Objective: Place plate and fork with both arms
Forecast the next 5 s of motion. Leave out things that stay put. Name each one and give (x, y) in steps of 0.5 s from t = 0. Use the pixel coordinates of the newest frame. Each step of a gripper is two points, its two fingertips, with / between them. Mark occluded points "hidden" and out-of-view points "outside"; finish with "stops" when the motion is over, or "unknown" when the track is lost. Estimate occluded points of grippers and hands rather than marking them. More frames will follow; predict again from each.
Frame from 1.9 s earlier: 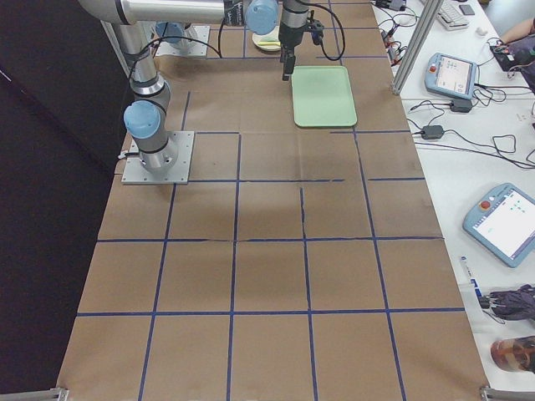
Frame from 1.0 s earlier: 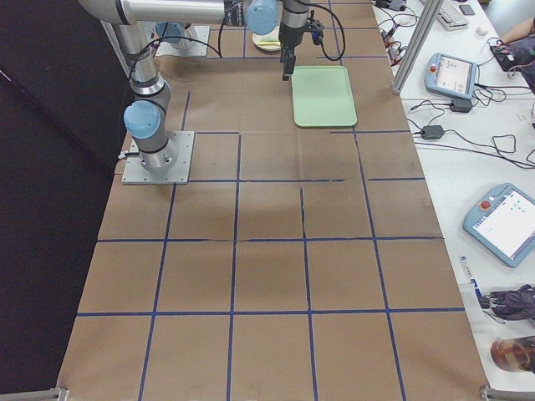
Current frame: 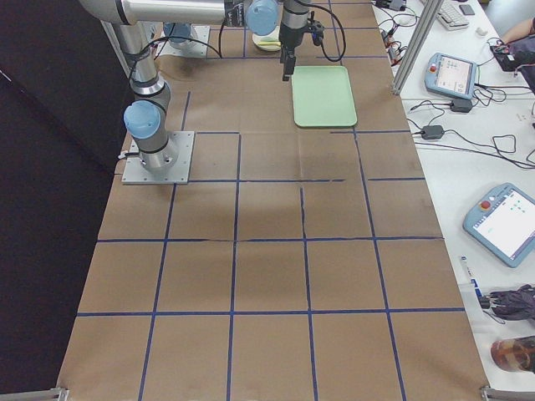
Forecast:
white round plate: (267, 39) (267, 39) (267, 39) (267, 39) (267, 40) (267, 40) (268, 41) (278, 46) (294, 59) (310, 73) (319, 80)
yellow plastic fork: (269, 43) (269, 43) (269, 43) (269, 43) (269, 44) (269, 44) (270, 45) (280, 50) (296, 64) (311, 79) (320, 86)
pale green spoon: (270, 40) (270, 40) (270, 40) (270, 40) (270, 40) (269, 41) (271, 42) (280, 47) (296, 60) (312, 74) (321, 81)
robot's left gripper: outside/(274, 8) (274, 4)/(271, 12) (276, 13)/(274, 20) (275, 21)/(271, 27) (274, 27)/(270, 31) (272, 30)/(271, 30) (274, 27)/(274, 28) (280, 32)/(280, 32) (294, 44)/(294, 44) (312, 61)/(312, 61) (314, 70)/(315, 70)

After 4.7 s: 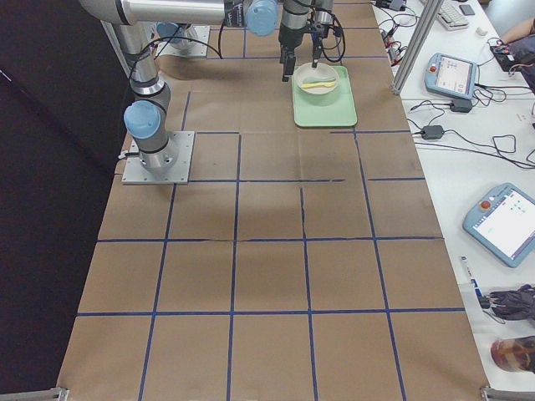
white round plate: (317, 79) (320, 80) (324, 82) (327, 84) stops
yellow plastic fork: (318, 85) (322, 87) (326, 89) (329, 91) stops
pale green spoon: (319, 80) (323, 82) (326, 84) (330, 86) stops
robot's left gripper: (313, 66)/(313, 66) (319, 72)/(319, 72) (321, 74)/(322, 74) (324, 72)/(324, 72) (325, 74)/(326, 74) (324, 69)/(326, 70) (310, 28)/(312, 35) outside outside outside outside/(270, 0)
robot's right gripper: (282, 64)/(285, 81) (282, 64)/(285, 81) (282, 65)/(285, 82) (282, 65)/(285, 81) (283, 64)/(285, 81) (283, 64)/(284, 81) (284, 64)/(284, 81) (285, 63)/(286, 79) (291, 61)/(292, 78) (311, 52)/(314, 67) (326, 48)/(329, 62)

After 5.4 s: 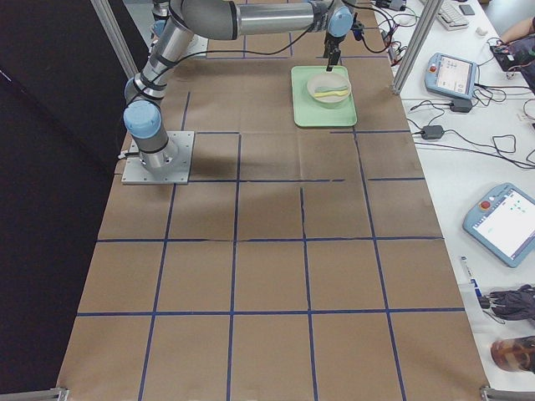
robot's left gripper: outside outside/(264, 1) outside/(265, 2) outside/(269, 2) outside/(268, 2) outside/(268, 2) outside/(268, 3) outside/(268, 3) outside/(267, 3) outside/(271, 8) outside/(269, 9)
robot's right gripper: (325, 58)/(328, 70) (325, 73)/(327, 85) (324, 81)/(325, 88) (323, 85)/(324, 91) (324, 89)/(325, 95) (325, 92)/(326, 98) (326, 93)/(326, 97) (326, 94)/(327, 97) (328, 91)/(328, 94) (328, 83)/(328, 86) (326, 80)/(326, 83)

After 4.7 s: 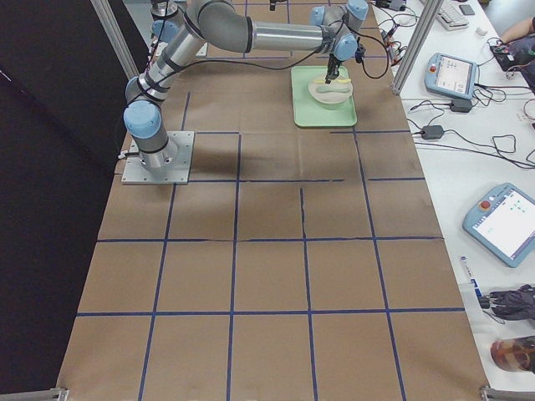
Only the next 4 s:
yellow plastic fork: (332, 81) (331, 87) (330, 102) (329, 116) stops
robot's left gripper: outside/(272, 10) outside/(267, 6) outside outside outside/(267, 1) stops
robot's right gripper: (327, 80)/(327, 83) (326, 85)/(327, 88) (326, 103)/(326, 106) (324, 114)/(325, 117) (326, 110)/(327, 119) (325, 90)/(327, 106) (310, 75)/(313, 91) (287, 65)/(289, 81) (284, 65)/(286, 81)

